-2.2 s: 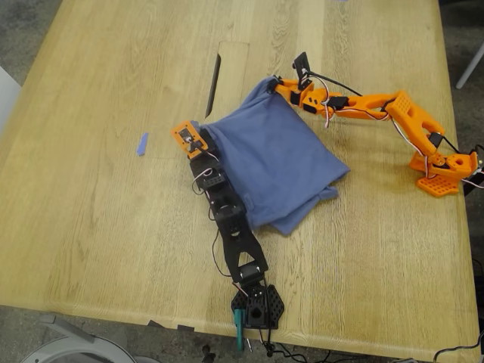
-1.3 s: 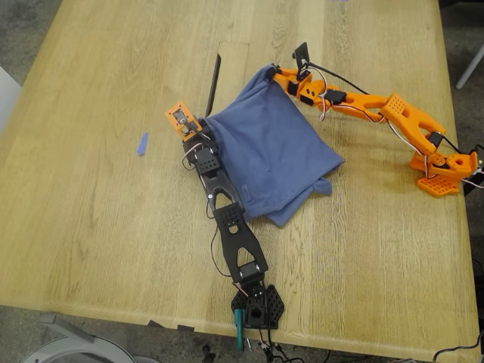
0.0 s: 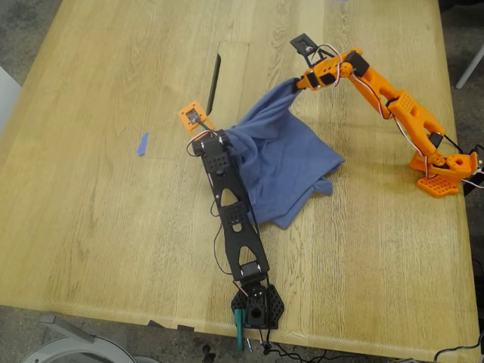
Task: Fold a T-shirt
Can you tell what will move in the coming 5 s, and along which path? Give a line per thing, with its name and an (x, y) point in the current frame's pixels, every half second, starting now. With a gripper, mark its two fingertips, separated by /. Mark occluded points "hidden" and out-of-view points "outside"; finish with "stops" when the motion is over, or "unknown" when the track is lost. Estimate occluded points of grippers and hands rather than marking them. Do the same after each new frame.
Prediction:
blue T-shirt: (275, 157) (279, 160) (281, 163) (284, 167) (286, 172) (288, 177) (290, 180) (291, 181) (293, 183) (298, 196) (298, 197)
left gripper: (224, 135)/(218, 136) (237, 138)/(231, 139) (256, 150)/(250, 150) (276, 175)/(270, 174) (282, 191)/(276, 190) (289, 207)/(283, 206) (292, 217)/(286, 215) (294, 221)/(286, 219) (295, 226)/(257, 220) (301, 241)/(259, 231) (299, 242)/(256, 231)
right gripper: (293, 88)/(294, 81) (312, 100)/(309, 93) (325, 113)/(321, 107) (336, 128)/(332, 122) (342, 138)/(338, 132) (348, 148)/(345, 141) (353, 158)/(350, 151) (357, 169)/(353, 160) (358, 178)/(356, 168) (371, 192)/(369, 168) (388, 201)/(379, 171)

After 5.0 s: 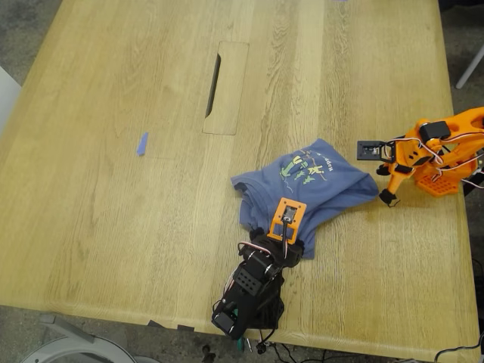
left gripper: (299, 242)/(256, 231) (296, 219)/(265, 211) (293, 196)/(274, 191) (290, 172)/(284, 171) (271, 176)/(264, 175) (252, 179)/(245, 180) (271, 175)/(264, 175) (293, 180)/(282, 177) (283, 185)/(255, 185) (257, 186)/(232, 188) (231, 192)/(224, 194)
right gripper: (388, 201)/(379, 171) (358, 195)/(351, 172) (328, 189)/(323, 174) (298, 182)/(296, 175) (318, 184)/(315, 177) (341, 178)/(339, 170) (337, 169)/(334, 163) (314, 173)/(311, 166) (321, 180)/(318, 174) (339, 168)/(337, 161) (356, 146)/(355, 138)

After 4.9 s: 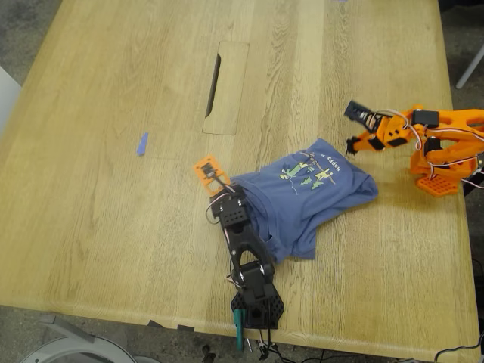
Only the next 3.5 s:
left gripper: (234, 188)/(226, 190) (220, 209)/(214, 213) (207, 230)/(203, 235) (201, 260)/(198, 266) (196, 291)/(196, 298) (194, 294)/(194, 302) stops
right gripper: (350, 150)/(349, 142) (378, 130)/(378, 123) (406, 110)/(408, 104) (431, 109)/(434, 105) (455, 113)/(458, 110) stops

